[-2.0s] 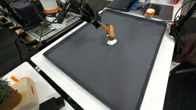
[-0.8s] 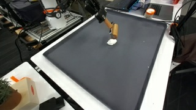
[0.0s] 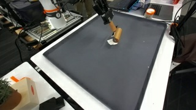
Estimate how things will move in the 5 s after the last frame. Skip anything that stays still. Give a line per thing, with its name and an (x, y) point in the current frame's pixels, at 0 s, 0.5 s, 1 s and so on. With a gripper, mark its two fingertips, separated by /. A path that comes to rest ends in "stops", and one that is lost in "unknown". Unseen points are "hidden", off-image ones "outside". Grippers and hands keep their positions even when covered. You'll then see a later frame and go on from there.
wooden roller with handle: (116, 32) (115, 30) (106, 24) (106, 18) (106, 13) (107, 17) (108, 24) (109, 28) (111, 31) (111, 34) (110, 35)
gripper: (107, 20)/(109, 16) (106, 18)/(109, 15) (98, 5)/(102, 2) outside outside (103, 2)/outside (105, 4)/(109, 1) (110, 12)/(115, 10) (110, 17)/(115, 14) (109, 23)/(114, 20) (109, 23)/(114, 20)

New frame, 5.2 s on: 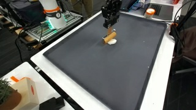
wooden roller with handle: (110, 35) (109, 32) (107, 28) (108, 32) (109, 30) (110, 33) (113, 37) (120, 37) (121, 34) (119, 32) (114, 38)
gripper: (108, 23)/(113, 20) (106, 25)/(111, 22) (107, 14)/(111, 11) (107, 18)/(111, 15) (112, 13)/(112, 10) (113, 17)/(112, 14) (118, 24)/(115, 21) (125, 24)/(121, 21) (130, 16)/(126, 14) (122, 16)/(119, 14) (118, 23)/(117, 20)

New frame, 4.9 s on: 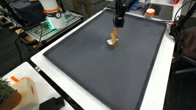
wooden roller with handle: (115, 38) (113, 39) (110, 39) (106, 40) (104, 40) (107, 36) (112, 39) (113, 40) (116, 40) (120, 41) (117, 34)
gripper: (118, 23)/(117, 20) (118, 23)/(117, 20) (114, 25)/(113, 21) (110, 28)/(110, 24) (108, 27)/(108, 23) (111, 7)/(111, 5) (114, 23)/(114, 20) (116, 25)/(116, 22) (118, 25)/(118, 22) (123, 27)/(122, 23) (119, 15)/(118, 12)

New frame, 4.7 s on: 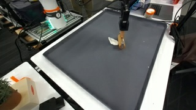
wooden roller with handle: (122, 41) (115, 30) (110, 28) (110, 14) (111, 5) (111, 9) (112, 10) (114, 9) (116, 8) (116, 7) (119, 10)
gripper: (123, 26)/(123, 22) (116, 12)/(115, 9) (112, 15)/(112, 12) outside outside outside outside outside outside outside outside

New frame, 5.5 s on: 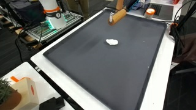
wooden roller with handle: (118, 14) (119, 13) (122, 9) (124, 10) (124, 17) (126, 22) (127, 23) (128, 25) (128, 26) (128, 28) (127, 29)
gripper: outside outside outside outside outside (134, 0)/outside (135, 1)/outside (136, 7)/(138, 5) (138, 9)/(138, 6) (139, 12)/(139, 10) (138, 13)/(138, 11)

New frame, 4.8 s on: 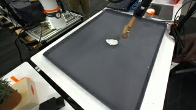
wooden roller with handle: (128, 29) (127, 28) (127, 30) (126, 31) (127, 30) (128, 27) (129, 25) (128, 25) (128, 28) (126, 31) (123, 34)
gripper: (138, 13)/(138, 11) (138, 13)/(138, 11) (138, 15)/(137, 13) (137, 18)/(136, 16) (138, 17)/(136, 15) (140, 11)/(140, 9) (139, 9)/(142, 6) (135, 6)/(141, 4) (135, 10)/(141, 7) (135, 11)/(141, 8) (130, 16)/(138, 13)

